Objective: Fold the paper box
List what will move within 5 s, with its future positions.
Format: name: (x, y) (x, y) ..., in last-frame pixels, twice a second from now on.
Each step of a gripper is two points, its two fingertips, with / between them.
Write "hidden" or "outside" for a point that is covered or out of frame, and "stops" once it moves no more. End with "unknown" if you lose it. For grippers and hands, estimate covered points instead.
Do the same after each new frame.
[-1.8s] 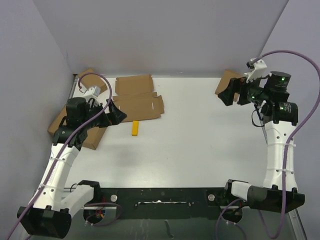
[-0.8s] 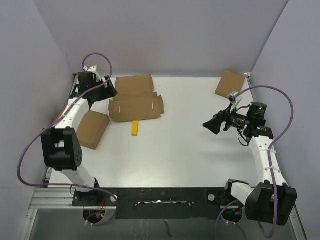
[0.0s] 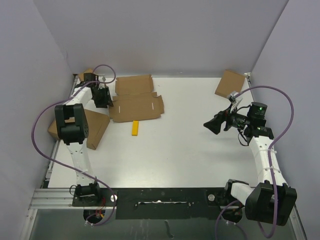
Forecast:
flat unfolded cardboard box: (136, 100) (139, 101) (151, 110) (164, 121) (175, 126) (180, 130) (180, 130) (180, 130) (180, 130) (179, 130) (180, 133)
small yellow block: (135, 128) (136, 130) (138, 136) (139, 141) hidden (139, 141) stops
robot's left gripper: (107, 107)/(112, 106) (114, 109)/(115, 108) (125, 121)/(125, 120) (142, 135)/(143, 134) (160, 146)/(163, 145) (153, 141)/(170, 142) (137, 122)/(148, 119) (142, 122)/(147, 116) (147, 124)/(149, 120) (149, 119)/(149, 118) (150, 114)/(151, 114)

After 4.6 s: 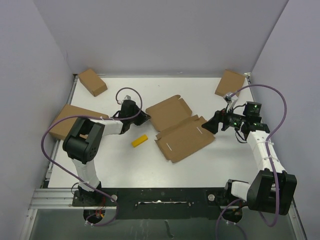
flat unfolded cardboard box: (179, 129) (180, 133) (180, 137) (182, 139) (182, 140) (181, 135) stops
robot's left gripper: (149, 117)/(150, 117) (151, 114)/(152, 114) (155, 116)/(156, 116) (156, 118)/(157, 118) (157, 119)/(158, 119) (145, 117)/(153, 120) (141, 111)/(152, 120) (151, 107)/(158, 112) (158, 112)/(159, 113) (160, 113)/(160, 113) (160, 112)/(160, 113)
robot's right gripper: (202, 125)/(212, 118) (198, 125)/(208, 118) (195, 124)/(203, 119) (194, 122)/(200, 119) (195, 120)/(196, 119) (197, 116)/(197, 115) (198, 116)/(199, 115) (198, 117)/(198, 116) (198, 117)/(198, 116) (198, 117)/(198, 116) (199, 119)/(202, 112)

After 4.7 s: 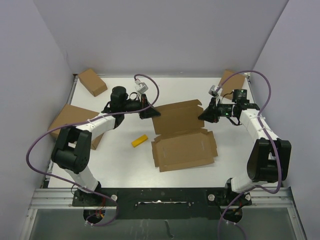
flat unfolded cardboard box: (182, 136) (180, 132) (178, 128) (178, 126) (179, 127) (181, 127) (182, 124) (182, 125) (182, 125) stops
robot's left gripper: (160, 113)/(161, 114) (157, 111)/(157, 111) (153, 111)/(154, 112) (153, 111)/(154, 112) (154, 112)/(155, 113) (155, 112)/(155, 113) (153, 111)/(153, 112) (154, 112)/(154, 113) (154, 113)/(154, 114) stops
robot's right gripper: (198, 118)/(198, 116) (205, 119)/(210, 110) (206, 123)/(214, 110) (207, 124)/(215, 111) (212, 119)/(218, 114) (215, 113)/(218, 111) (210, 109)/(211, 106) (204, 117)/(206, 113) (201, 122)/(202, 115) (198, 123)/(199, 117) (198, 122)/(198, 121)

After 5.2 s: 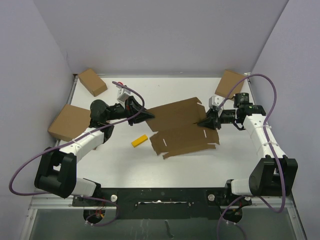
flat unfolded cardboard box: (182, 128) (177, 126) (175, 126) (172, 126) (170, 127) (170, 127) (169, 127) (168, 127) (167, 128) (167, 128) (163, 125)
robot's left gripper: (154, 114)/(154, 115) (151, 110)/(151, 111) (148, 110)/(148, 111) (147, 110)/(147, 110) (147, 111)/(147, 111) (147, 111)/(147, 111) (147, 111)/(147, 112) (146, 112)/(147, 112) (146, 112)/(147, 112) (146, 111)/(146, 111) (138, 117)/(138, 117)
robot's right gripper: (197, 124)/(198, 120) (218, 120)/(224, 110) (218, 127)/(219, 127) (208, 135)/(209, 134) (205, 137)/(206, 136) (201, 136)/(201, 136) (196, 139)/(196, 138) (194, 142)/(195, 142) (193, 142)/(194, 142) (191, 134)/(194, 125) (177, 163)/(174, 147)

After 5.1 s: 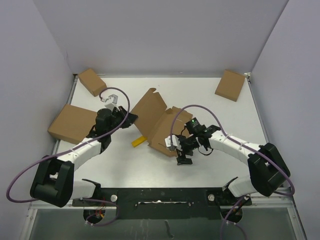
flat unfolded cardboard box: (162, 124) (162, 125) (162, 125) (162, 125) (164, 125) (167, 122) (169, 112) (174, 105) (183, 106) (185, 102) (185, 100)
robot's left gripper: (136, 116)/(137, 116) (137, 118)/(137, 118) (138, 117)/(138, 117) (139, 118)/(140, 118) (142, 119)/(143, 119) (144, 117)/(145, 117) (142, 102)/(143, 103) (149, 100)/(149, 100) (158, 102)/(158, 102) (163, 103)/(163, 103) (166, 104)/(166, 103)
robot's right gripper: (177, 164)/(173, 148) (176, 156)/(175, 146) (176, 152)/(176, 146) (178, 154)/(178, 146) (176, 149)/(176, 137) (181, 138)/(183, 130) (202, 123)/(208, 116) (188, 120)/(191, 115) (187, 107)/(190, 108) stops

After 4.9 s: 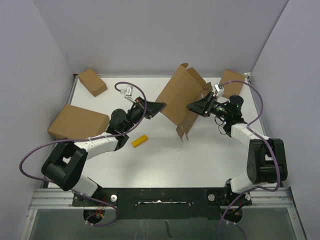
flat unfolded cardboard box: (186, 100) (182, 98) (179, 99) (171, 109) (170, 112) (178, 124) (183, 135) (181, 132) (178, 128) (177, 132) (177, 134)
robot's left gripper: (165, 103)/(165, 103) (165, 103)/(165, 103) (160, 101)/(160, 101) (143, 102)/(143, 102) (144, 104)/(144, 104) (152, 111)/(153, 111) (159, 121)/(159, 121) (154, 112)/(155, 112) (155, 111)/(156, 111) (153, 117)/(154, 117) (153, 116)/(153, 116)
robot's right gripper: (188, 106)/(189, 108) (189, 105)/(190, 106) (191, 107)/(192, 107) (198, 113)/(202, 108) (196, 123)/(199, 121) (186, 132)/(187, 132) (186, 133)/(187, 133) (188, 130)/(190, 124) (194, 162)/(187, 145) (194, 159)/(186, 144) (194, 163)/(186, 149)

